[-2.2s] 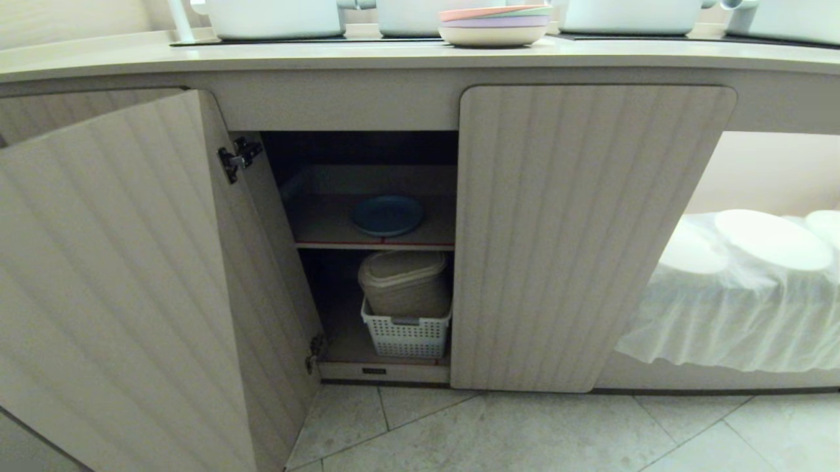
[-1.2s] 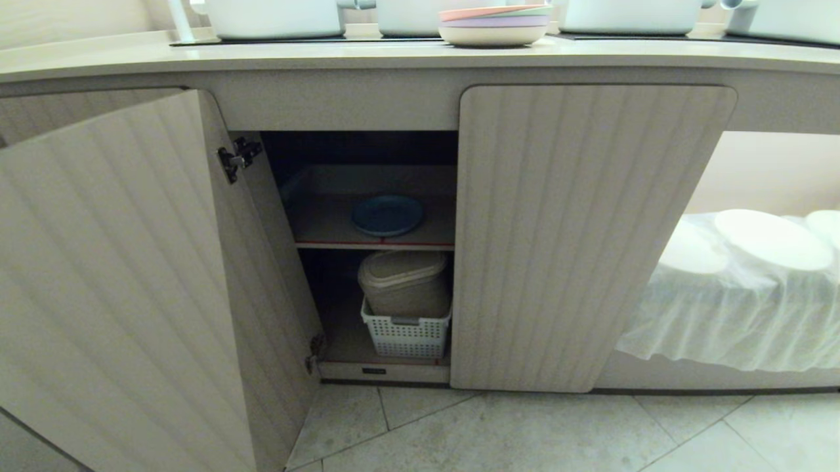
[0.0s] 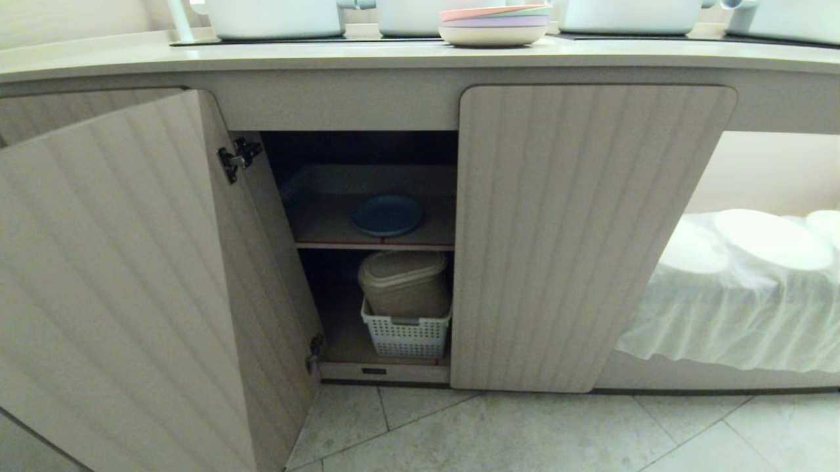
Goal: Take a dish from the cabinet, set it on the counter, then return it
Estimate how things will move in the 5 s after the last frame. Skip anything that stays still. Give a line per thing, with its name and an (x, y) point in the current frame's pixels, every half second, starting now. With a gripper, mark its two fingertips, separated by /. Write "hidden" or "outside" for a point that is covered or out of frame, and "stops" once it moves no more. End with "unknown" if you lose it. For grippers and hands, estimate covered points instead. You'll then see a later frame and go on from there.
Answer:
beige ribbed cabinet door: (140, 296) (140, 296) (140, 296) (140, 296) (140, 296) (144, 297) (148, 298) (155, 298) (162, 299) (171, 300) (189, 299)
robot's left gripper: outside outside outside outside outside outside (19, 300)/(21, 300) (96, 284)/(98, 283) (130, 277)/(131, 277) (144, 276)/(145, 275) (167, 275)/(167, 275)

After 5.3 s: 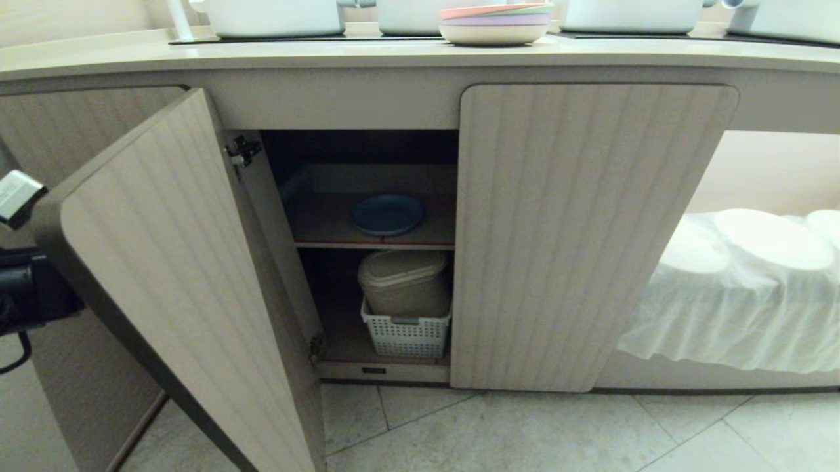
beige ribbed cabinet door: (199, 298) (202, 298) (205, 298) (231, 296) (262, 288) (300, 272) (328, 259) (339, 251) (344, 244) (347, 238) (349, 233)
robot's left gripper: (175, 274)/(175, 274) (178, 276)/(178, 276) (179, 263)/(179, 263) (205, 256)/(205, 256) (229, 230)/(230, 230) (248, 234)/(248, 234) (281, 230)/(282, 230) (308, 219)/(309, 219) (308, 199)/(309, 199) (294, 212)/(296, 212) (247, 228)/(249, 228)

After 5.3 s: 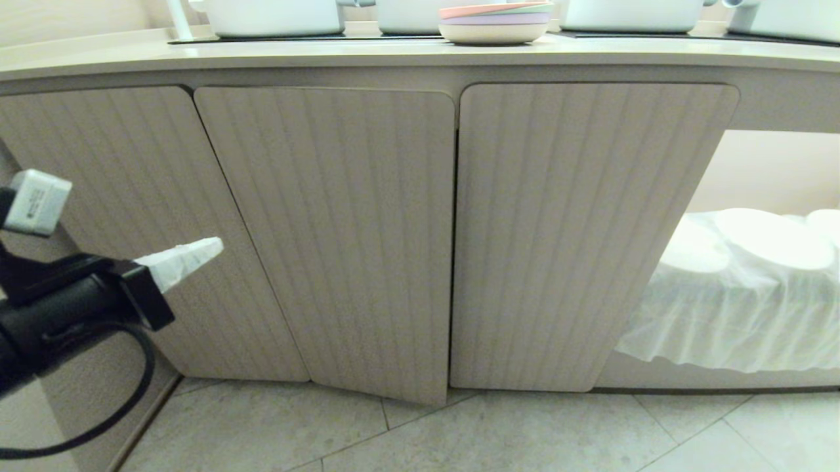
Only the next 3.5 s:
robot's left gripper: (212, 245)/(214, 245) (155, 358)/(158, 359) outside outside outside stops

